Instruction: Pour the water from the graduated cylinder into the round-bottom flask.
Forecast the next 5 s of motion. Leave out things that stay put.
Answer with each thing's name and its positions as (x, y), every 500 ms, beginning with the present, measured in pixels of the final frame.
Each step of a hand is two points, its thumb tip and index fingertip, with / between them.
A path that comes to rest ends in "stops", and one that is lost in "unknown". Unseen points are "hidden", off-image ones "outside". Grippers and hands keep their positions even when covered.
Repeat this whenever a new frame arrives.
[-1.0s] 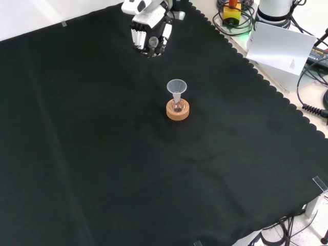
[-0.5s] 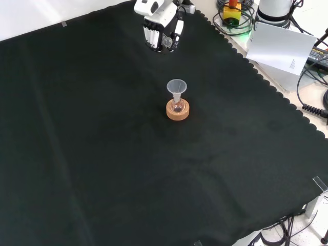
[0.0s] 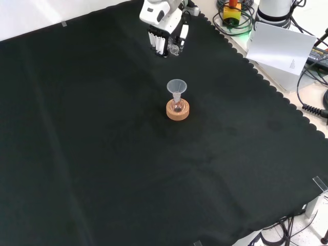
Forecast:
clear graduated cylinder: (170, 45) (172, 49) (171, 51) (172, 52) stops
white robot hand: (177, 49)/(165, 54) (178, 54)/(167, 61) (178, 56)/(166, 64) (178, 58)/(167, 66) stops

